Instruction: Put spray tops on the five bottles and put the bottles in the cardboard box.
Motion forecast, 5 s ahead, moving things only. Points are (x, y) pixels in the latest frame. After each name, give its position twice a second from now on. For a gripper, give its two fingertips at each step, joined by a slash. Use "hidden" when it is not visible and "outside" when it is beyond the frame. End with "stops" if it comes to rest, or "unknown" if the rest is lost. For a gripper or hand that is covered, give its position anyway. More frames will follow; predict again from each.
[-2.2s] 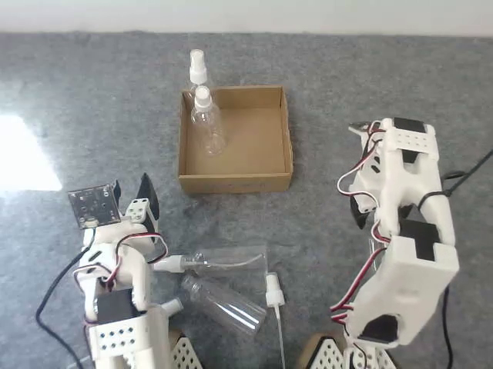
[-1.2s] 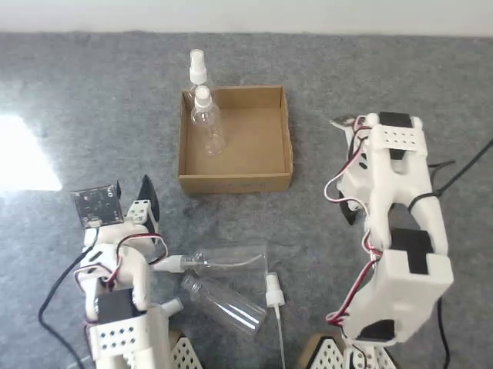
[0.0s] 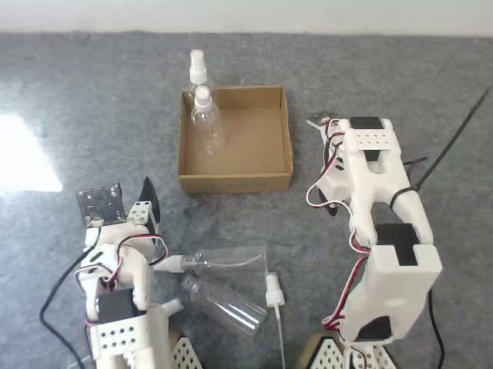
clear plastic bottle: hidden hidden hidden hidden (331, 194) (346, 186) (370, 172) (385, 168) (397, 167) (401, 167) (403, 167)
left gripper: (119, 182)/(147, 176) (119, 182)/(147, 176) (119, 182)/(147, 176) (120, 184)/(148, 178) (121, 185)/(148, 179) (127, 189)/(155, 184) (138, 194)/(166, 192) (166, 200)/(194, 205) (205, 215)/(230, 232) (214, 231)/(238, 253) (210, 247)/(232, 271)
right gripper: (334, 216)/(367, 209) (332, 211)/(366, 204) (333, 206)/(367, 198) (325, 202)/(359, 194) (317, 198)/(351, 189) (327, 190)/(362, 183) (349, 178)/(385, 177) (363, 174)/(400, 176) (375, 171)/(411, 175) (379, 169)/(415, 175) (380, 169)/(416, 175)

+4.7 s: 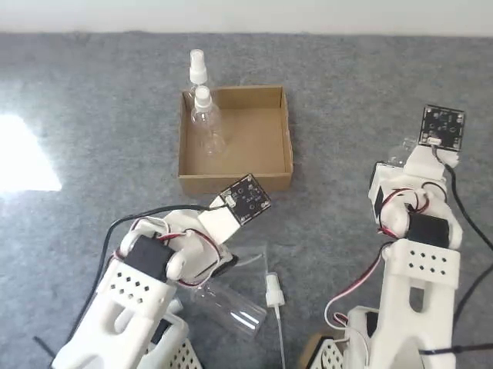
clear plastic bottle: (227, 261) (227, 261) (233, 258) (234, 252) (235, 247) (236, 242) (236, 242) (235, 242) (228, 234) (227, 214) (227, 214)
white spray top with tube: (193, 264) (193, 264) (197, 270) (193, 272) (188, 274) (185, 275) (183, 276) (180, 275) (173, 247) (139, 224) (133, 225)
left gripper: (214, 237)/(237, 260) (207, 254)/(228, 279) (207, 259)/(226, 286) (199, 248)/(219, 274) (191, 238)/(211, 262) (182, 234)/(202, 257) (165, 257)/(186, 279) (159, 268)/(181, 288) (146, 252)/(156, 268) (109, 228)/(115, 244) (104, 228)/(112, 244)

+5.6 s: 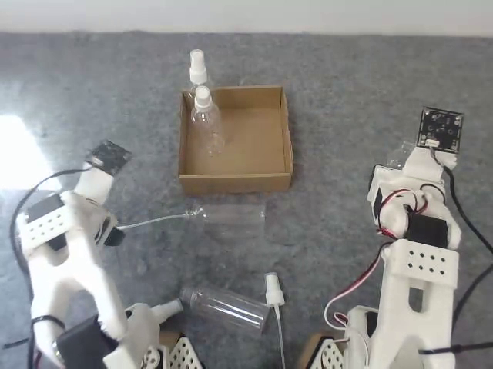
white spray top with tube: (126, 227) (126, 227) (126, 227) (123, 231) (119, 236) (120, 234) (118, 234) (113, 234) (109, 234) stops
left gripper: (99, 228)/(109, 244) (96, 234)/(113, 232) (92, 237)/(108, 225) (89, 240)/(101, 225) (86, 243)/(97, 227) (86, 242)/(99, 225) (85, 245)/(108, 224) (82, 248)/(114, 222) (77, 249)/(107, 220) (68, 248)/(85, 224) (68, 248)/(84, 225)

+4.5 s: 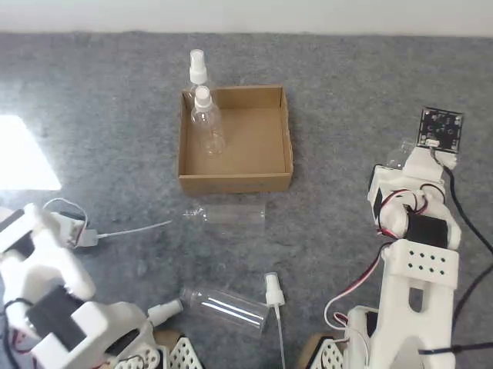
clear plastic bottle: (401, 170) (401, 170) (401, 170) (401, 170) (389, 171) (387, 171) (387, 171) (385, 172) (383, 172) stops
white spray top with tube: (109, 234) (109, 235) (109, 236) (105, 256) (105, 256) (105, 254) (105, 252) (106, 248) (106, 249) (103, 250) (98, 242)
left gripper: (68, 248)/(85, 224) (68, 248)/(84, 225) (69, 248)/(83, 226) (71, 251)/(81, 236) (71, 251)/(81, 236) (73, 246)/(87, 231) (72, 243)/(90, 228) (72, 241)/(90, 227) (72, 242)/(87, 227) (68, 241)/(79, 227) (63, 233)/(74, 219)
right gripper: (378, 172)/(414, 178) (378, 172)/(414, 178) (378, 172)/(414, 178) (378, 172)/(414, 178) (367, 173)/(404, 177) (366, 173)/(403, 177) (365, 173)/(402, 177) (363, 173)/(400, 177) (361, 173)/(398, 176) stops

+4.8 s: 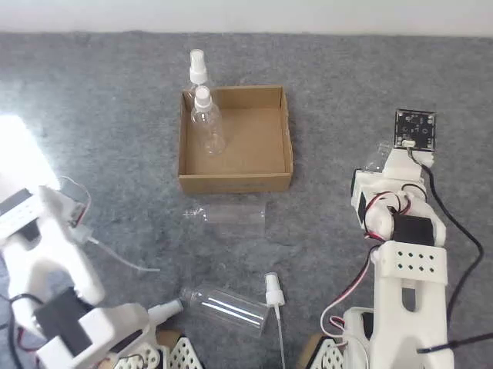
clear plastic bottle: (380, 173) (380, 173) (383, 170) (381, 171) (378, 172) (370, 175) (360, 178) (355, 179) (343, 183) (337, 184) (311, 193)
white spray top with tube: (100, 244) (96, 239) (97, 242) (96, 241) (96, 239) (92, 224) (101, 206) (114, 191) (130, 182) (127, 173) (123, 166)
left gripper: (65, 236)/(76, 222) (60, 228)/(71, 214) (57, 227)/(68, 211) (54, 221)/(66, 207) (50, 215)/(65, 203) (44, 203)/(59, 191) (52, 188)/(67, 172) (69, 167)/(87, 157) (88, 153)/(110, 146) (83, 145)/(106, 138) (74, 143)/(97, 135)
right gripper: (358, 174)/(395, 176) (358, 174)/(395, 176) (363, 164)/(401, 168) (360, 165)/(399, 168) (357, 167)/(397, 169) (348, 169)/(388, 170) (340, 174)/(379, 173) (335, 176)/(374, 174) (323, 182)/(361, 178) (318, 184)/(355, 179) (294, 194)/(330, 185)

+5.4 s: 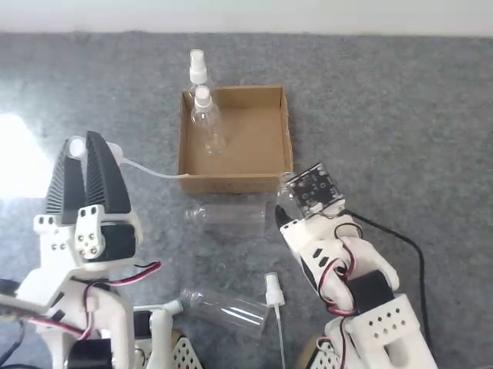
clear plastic bottle: (293, 202) (282, 207) (269, 211) (261, 214) (253, 217) (246, 220) (246, 220) (246, 220) (247, 219) (249, 216) (253, 213)
white spray top with tube: (122, 160) (125, 161) (142, 164) (152, 167) (163, 171) (173, 175) (186, 181) (195, 184) (207, 189) (222, 195) (230, 198)
left gripper: (66, 140)/(89, 131) (69, 140)/(92, 131) (88, 140)/(110, 132) (101, 140)/(123, 134) (115, 141)/(137, 136) (127, 143)/(149, 137) (143, 145)/(166, 141) (155, 147)/(177, 144) (172, 152)/(194, 150) (193, 157)/(215, 157) (205, 159)/(226, 161)
right gripper: (277, 205)/(310, 191) (269, 212)/(300, 195) (257, 216)/(287, 198) (248, 221)/(276, 199) (240, 226)/(265, 200) (233, 230)/(256, 201) (233, 230)/(255, 201) (233, 230)/(255, 201) (233, 229)/(255, 200) (232, 226)/(255, 195) (231, 222)/(256, 191)

